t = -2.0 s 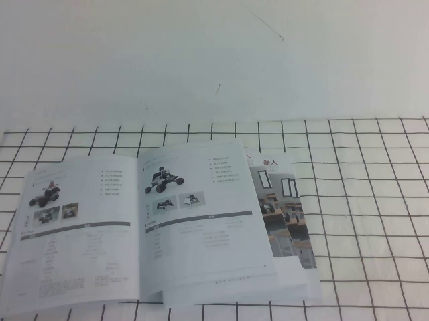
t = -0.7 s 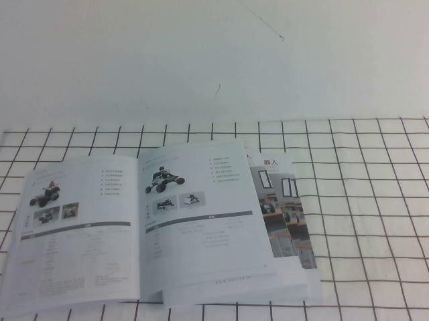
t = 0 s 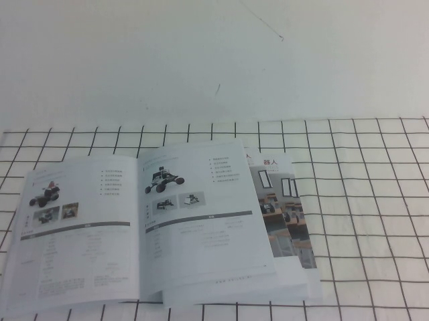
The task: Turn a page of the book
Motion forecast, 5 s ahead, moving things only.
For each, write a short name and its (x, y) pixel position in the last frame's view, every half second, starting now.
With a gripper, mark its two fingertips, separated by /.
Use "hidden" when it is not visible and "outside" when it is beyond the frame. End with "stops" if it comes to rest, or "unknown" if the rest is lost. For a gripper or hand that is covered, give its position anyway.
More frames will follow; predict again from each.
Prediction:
printed book page: (201, 217) (201, 217) (201, 217) (201, 217) (201, 217) (201, 215) (198, 204) (198, 199) (203, 204) stops
robot's left gripper: outside (26, 227)/(26, 227) (87, 225)/(87, 225) (92, 237)/(92, 237) (98, 242)/(98, 242) (112, 243)/(112, 243) (117, 247)/(117, 247) stops
robot's right gripper: outside outside (343, 203)/(343, 203) (270, 196)/(286, 191) (242, 218)/(261, 216) (246, 222)/(266, 221) (231, 210)/(250, 212) (221, 190)/(238, 192) (255, 202)/(276, 199) (245, 206)/(266, 207) (241, 193)/(262, 194)

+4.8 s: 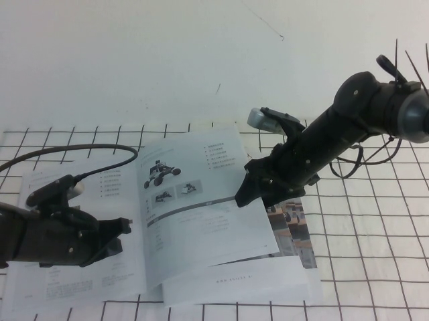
printed book page: (203, 202) (203, 205) (203, 203) (203, 202) (203, 202) (201, 201) (198, 199) (177, 188) (156, 177) stops
robot's left gripper: (118, 246)/(118, 246) (118, 245)/(118, 245) (119, 245)/(119, 245) (120, 247)/(120, 247) (120, 247)/(120, 247) (120, 247)/(120, 247) (120, 246)/(120, 246) (120, 247)/(120, 247) (121, 244)/(121, 244) (126, 217)/(126, 217) (112, 215)/(112, 215)
robot's right gripper: (239, 202)/(259, 204) (242, 188)/(263, 189) (238, 205)/(259, 206) (249, 209)/(270, 207) (245, 198)/(265, 196) (240, 203)/(260, 203) (232, 200)/(252, 201) (190, 167)/(205, 176) (169, 147)/(181, 159) (168, 142)/(179, 154) (168, 143)/(178, 154)

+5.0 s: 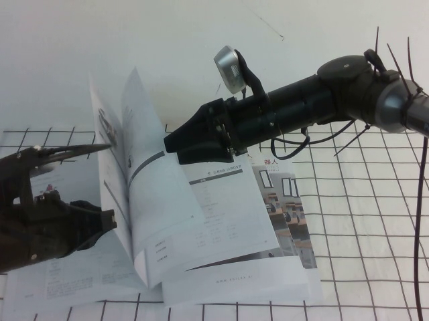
printed book page: (157, 177) (157, 177) (158, 178) (154, 177) (153, 177) (152, 177) (151, 176) (150, 175) (149, 175) (143, 178) (112, 198)
robot's left gripper: (112, 215)/(112, 215) (119, 239)/(119, 239) (110, 228)/(110, 228) (117, 220)/(117, 220) (205, 271)/(205, 271) (213, 256)/(213, 256) (194, 238)/(194, 238) (164, 241)/(164, 241) (163, 241)/(163, 241) (155, 238)/(155, 238) (133, 264)/(133, 264)
robot's right gripper: (168, 143)/(178, 154) (167, 141)/(178, 152) (164, 130)/(173, 142) (151, 139)/(161, 150) (151, 139)/(161, 150) (151, 139)/(161, 150) (148, 142)/(158, 152) (144, 128)/(153, 140) (190, 151)/(200, 153) (231, 212)/(231, 212) (237, 235)/(237, 235)

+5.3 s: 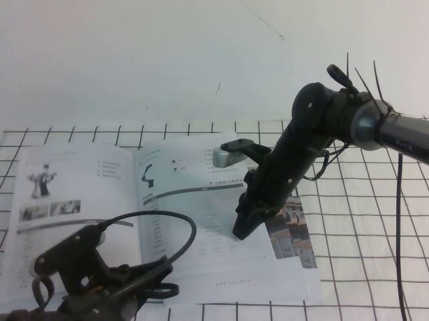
printed book page: (74, 222) (79, 231) stops
robot's left gripper: (133, 277)/(133, 277) (114, 270)/(114, 270) (93, 271)/(93, 271) (139, 237)/(139, 237) (95, 222)/(95, 222) outside outside outside outside outside outside
robot's right gripper: (238, 236)/(238, 236) (248, 238)/(248, 238) (246, 239)/(247, 239) (256, 159)/(256, 159) (425, 51)/(425, 50) outside outside outside stops

